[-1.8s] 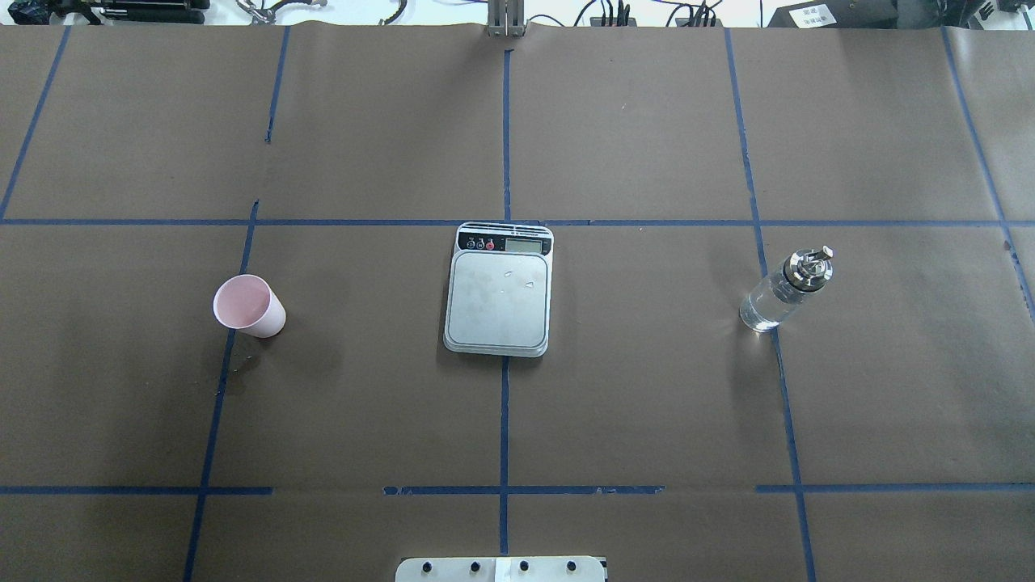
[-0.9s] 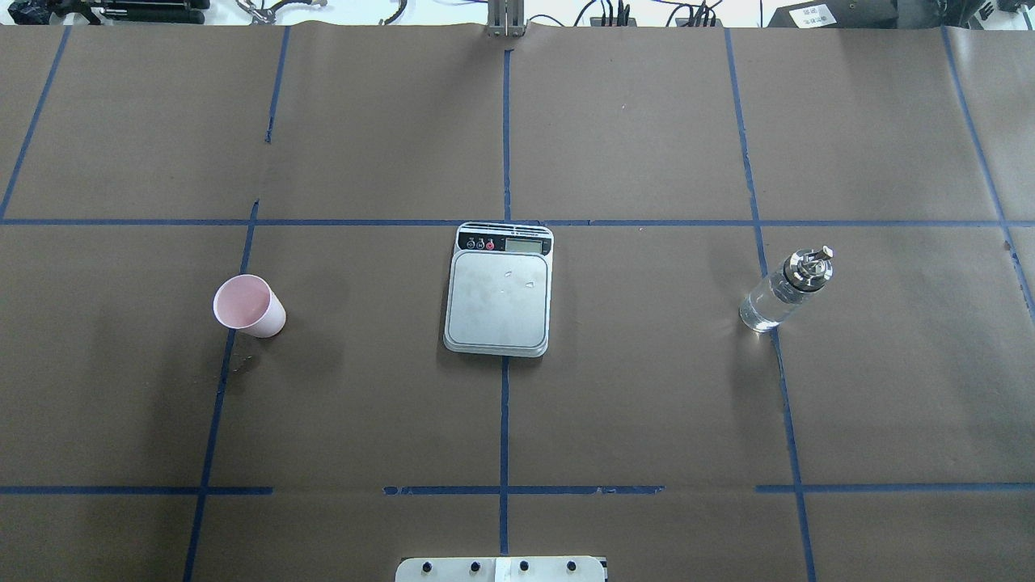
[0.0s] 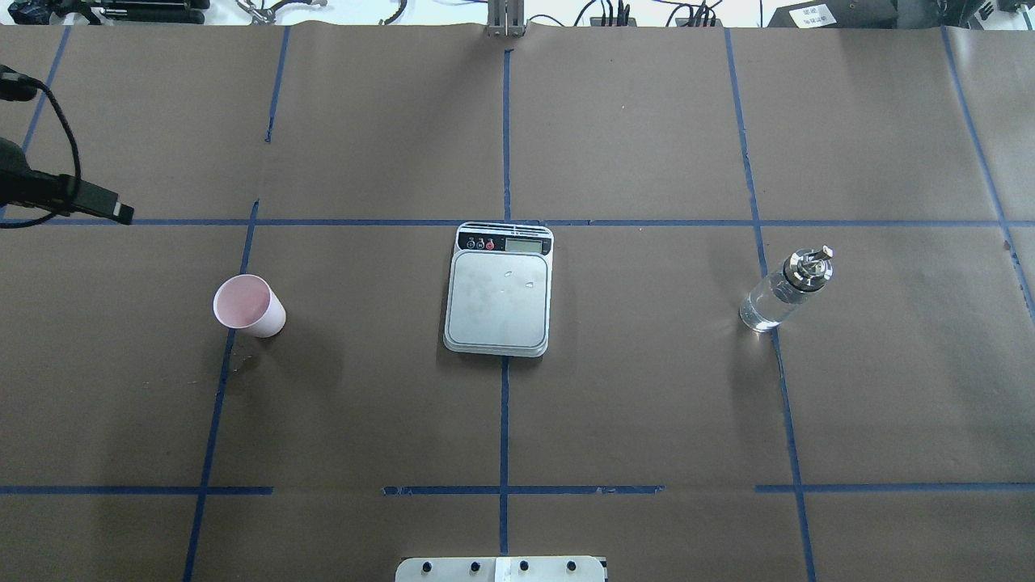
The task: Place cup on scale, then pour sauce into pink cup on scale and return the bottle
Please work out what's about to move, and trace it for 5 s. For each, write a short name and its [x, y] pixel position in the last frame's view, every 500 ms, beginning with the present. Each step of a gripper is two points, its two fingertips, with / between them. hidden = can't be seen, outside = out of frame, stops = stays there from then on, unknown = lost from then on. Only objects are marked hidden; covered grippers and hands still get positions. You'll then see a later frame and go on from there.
pink cup: [249, 306] [249, 306] [249, 306] [249, 306] [250, 305] [292, 284] [402, 255] [486, 254] [499, 270] stops
robot's left gripper: [70, 208]/[126, 216] [169, 269]/[227, 275] [187, 287]/[243, 294] [200, 296]/[250, 303] [225, 308]/[240, 310] [264, 282]/[266, 283] [382, 259]/[384, 259] [461, 257]/[463, 257] [472, 274]/[474, 274] [471, 280]/[477, 279] [464, 277]/[503, 272]
robot's right gripper: outside outside outside outside outside outside outside outside outside outside [1024, 234]/outside

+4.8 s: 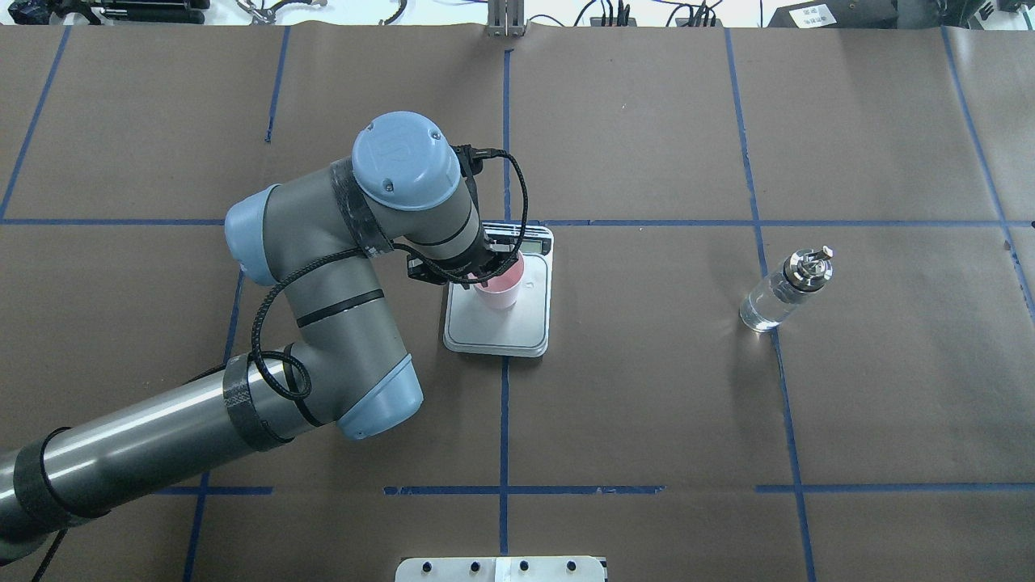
robot's left gripper: [460, 282]/[495, 277] [462, 259]/[505, 253] [455, 255]/[500, 248] [439, 258]/[485, 251] [387, 260]/[432, 253] [364, 261]/[409, 255] [356, 257]/[401, 252] [351, 251]/[396, 246] stops
robot's right gripper: [1032, 233]/outside [1004, 230]/outside [945, 285]/[980, 262] [869, 344]/[905, 324] [795, 355]/[836, 345] [772, 348]/[824, 339] [760, 327]/[820, 320] [753, 305]/[813, 302] [748, 295]/[808, 295] stops

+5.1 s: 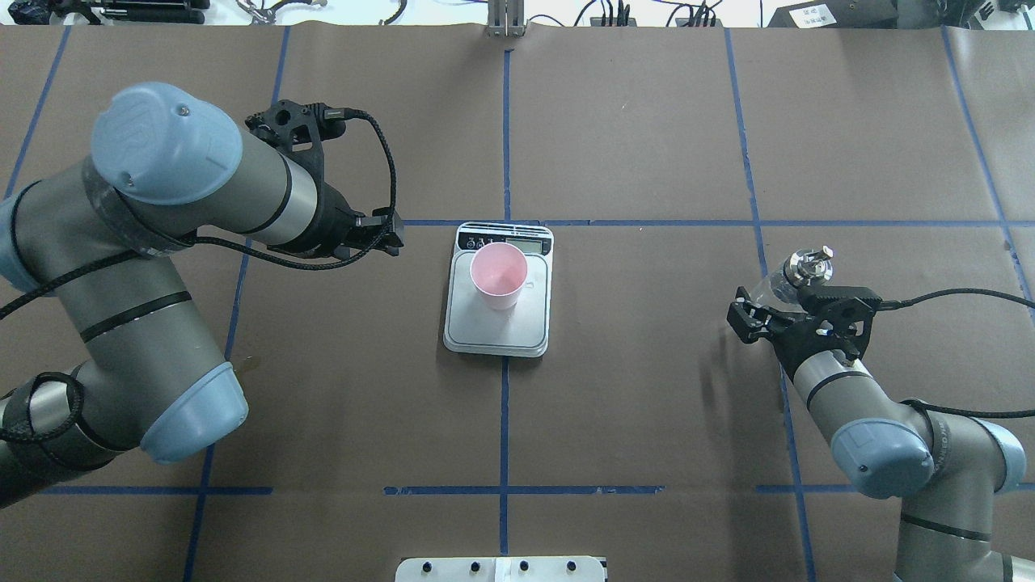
clear glass bottle with metal spout: [784, 291] [785, 289] [786, 289] [773, 278] [691, 262] [634, 253] [620, 250] stops
robot's left gripper: [349, 251]/[393, 247] [348, 250]/[392, 245] [347, 249]/[392, 244] [347, 248]/[392, 243] [327, 233]/[372, 231] [295, 224]/[340, 225] stops
robot's right gripper: [740, 292]/[799, 293] [738, 291]/[794, 293] [746, 286]/[787, 287] [735, 274]/[779, 271] [663, 264]/[707, 254] [621, 264]/[663, 249] [619, 271]/[658, 253] [604, 264]/[641, 244] [618, 259]/[647, 231] [632, 255]/[654, 223] [632, 254]/[650, 220]

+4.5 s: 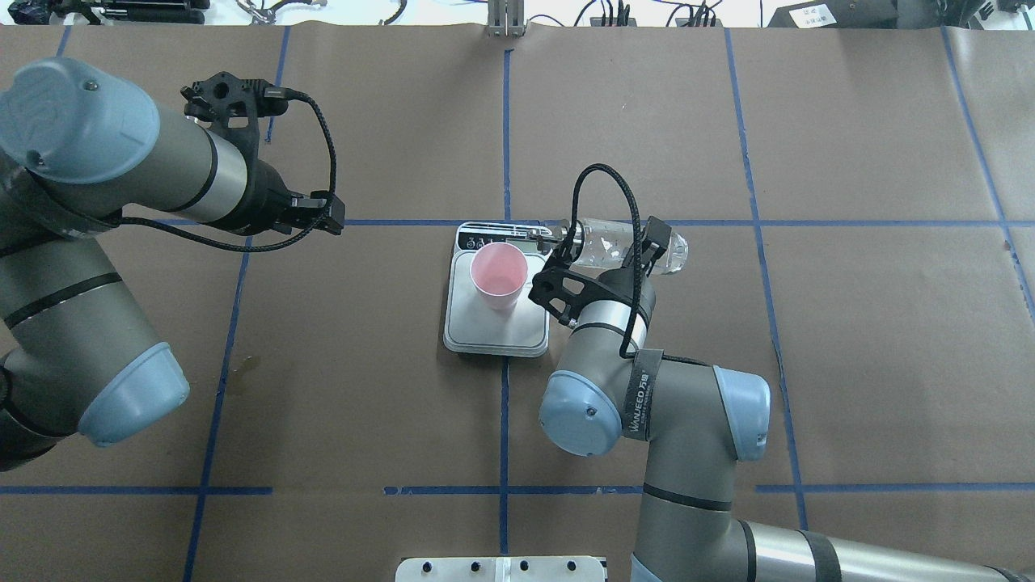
clear glass bottle with metal spout: [618, 246] [612, 247] [609, 244] [606, 241] [603, 232] [600, 221] [600, 214] [599, 207] [598, 207] [601, 224] [593, 236]
robot's right gripper: [632, 255]/[654, 223] [632, 254]/[649, 220] [637, 251]/[647, 216] [633, 244]/[641, 208] [633, 234]/[636, 198] [631, 219]/[627, 183] [633, 207]/[620, 173] [631, 201]/[617, 167] [627, 200]/[620, 164] [627, 224]/[635, 190] [597, 243]/[623, 213]

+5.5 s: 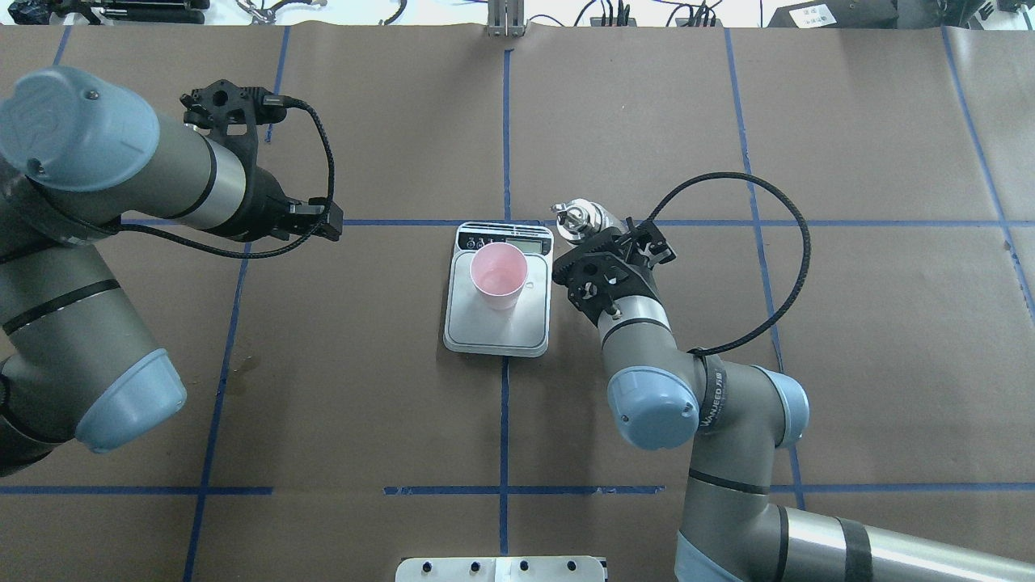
clear glass bottle with metal spout: [603, 239] [664, 242] [724, 244] [785, 247] [789, 254] [785, 266] [782, 276] [776, 282] stops
robot's left gripper: [289, 231]/[335, 232] [289, 231]/[335, 231] [290, 230]/[335, 231] [290, 231]/[335, 232] [290, 231]/[335, 232] [290, 231]/[335, 232] [290, 232]/[336, 233] [290, 232]/[336, 233] [289, 231]/[335, 232] [285, 231]/[332, 232] [229, 209]/[274, 220]
robot's right gripper: [603, 246]/[642, 226] [668, 252]/[709, 240] [724, 253]/[764, 251] [744, 251]/[783, 255] [742, 257]/[781, 260] [738, 267]/[778, 269] [737, 273]/[777, 275] [736, 281]/[785, 283] [740, 299]/[798, 299] [752, 335]/[812, 331] [803, 363]/[864, 354]

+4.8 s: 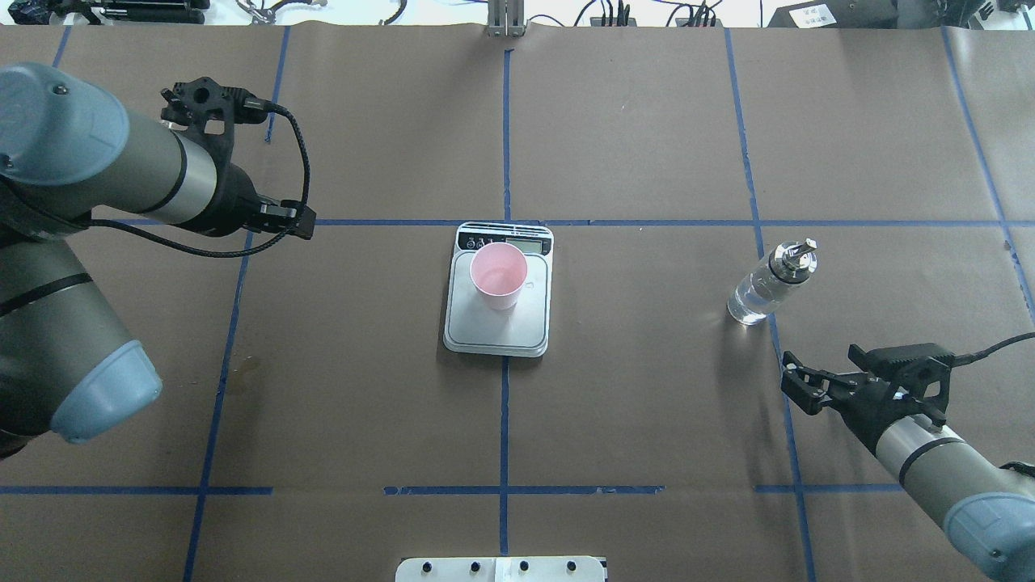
robot's left gripper: [261, 224]/[307, 230] [150, 179]/[194, 196] [29, 133]/[71, 153] outside outside outside outside outside outside outside outside
robot's right gripper: [785, 355]/[845, 349] [842, 358]/[903, 346] [958, 308]/[1016, 292] outside outside outside outside outside outside outside outside

